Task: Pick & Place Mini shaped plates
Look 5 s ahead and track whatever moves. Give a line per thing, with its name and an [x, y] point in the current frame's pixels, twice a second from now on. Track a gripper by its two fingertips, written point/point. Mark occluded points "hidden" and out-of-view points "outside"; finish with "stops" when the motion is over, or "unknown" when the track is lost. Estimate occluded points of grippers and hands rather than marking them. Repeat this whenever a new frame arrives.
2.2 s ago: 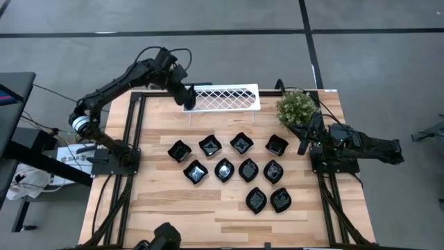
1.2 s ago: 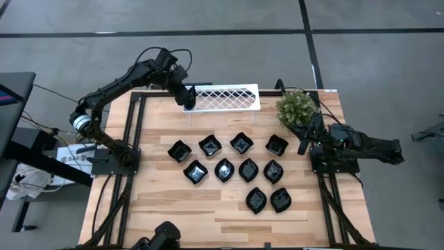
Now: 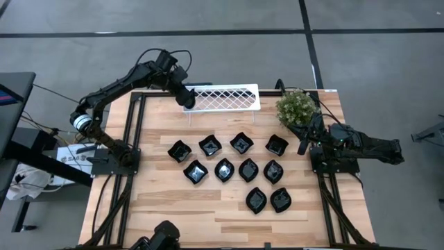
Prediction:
robot's left gripper: [189, 93]/[190, 94] [188, 90]/[189, 92] [183, 99]/[185, 101] [186, 102]/[187, 104] [181, 98]/[183, 100] [181, 127]/[183, 128] [174, 138]/[178, 140] [171, 143]/[176, 147] [172, 147]/[175, 151] [174, 149]/[174, 149] [171, 142]/[171, 142]

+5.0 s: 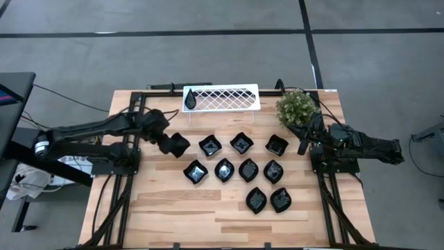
black square dish: [178, 145] [189, 146] [206, 137] [223, 113] [225, 96] [222, 94] [220, 96] [219, 97] stops
robot's left gripper: [171, 142]/[171, 142] [181, 146]/[181, 146] [202, 127]/[202, 127] [221, 107]/[221, 107] [214, 89]/[214, 89] [214, 94]/[214, 94] [211, 95]/[211, 96] [211, 95]/[211, 95] [211, 98]/[211, 98] [212, 97]/[212, 97] [209, 91]/[211, 93]

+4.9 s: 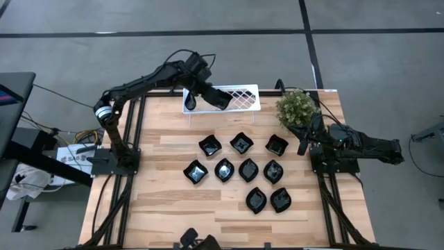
black square dish: [196, 172] [196, 172] [196, 172] [196, 172] [196, 172] [196, 172] [196, 172] [196, 172] [196, 172] [195, 171] [194, 159]
robot's left gripper: [210, 93]/[212, 95] [205, 99]/[207, 102] [203, 123]/[205, 126] [191, 146]/[195, 150] [183, 160]/[190, 164] [185, 162]/[192, 166] [187, 164]/[194, 167] [189, 164]/[194, 167] [191, 164]/[193, 166] [192, 165]/[192, 165] [193, 151]/[193, 151]

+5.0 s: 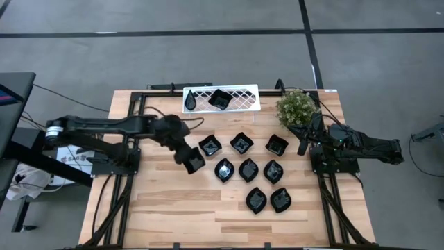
black square dish: [194, 160] [197, 140] [202, 106] [214, 86] [219, 81] [222, 89] [221, 93] [221, 95] stops
robot's left gripper: [193, 152]/[193, 152] [195, 130]/[195, 130] [199, 97]/[199, 97] [209, 76]/[209, 76] [211, 73]/[211, 73] [216, 83]/[216, 83] [215, 87]/[215, 87] [215, 90]/[215, 90] stops

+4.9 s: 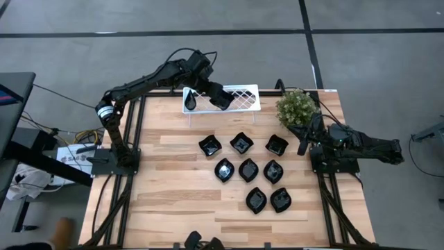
robot's left gripper: [214, 92]/[216, 93] [216, 103]/[218, 105] [215, 125]/[218, 127] [198, 146]/[203, 149] [198, 141]/[205, 144] [202, 137]/[208, 141] [199, 139]/[205, 143] [200, 137]/[207, 141] [200, 139]/[206, 142] [202, 139]/[205, 141] [206, 135]/[206, 135]

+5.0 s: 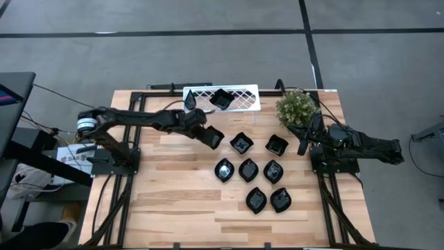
black square dish: [212, 138] [211, 134] [220, 119] [223, 95] [224, 94] [224, 95] stops
robot's left gripper: [206, 135]/[206, 135] [204, 132]/[204, 132] [213, 115]/[213, 115] [215, 89]/[215, 89] [217, 93]/[217, 93] [214, 93]/[214, 93] [215, 94]/[215, 94] [215, 94]/[216, 94] [214, 92]/[217, 94] [223, 121]/[226, 124] [217, 154]/[220, 156]

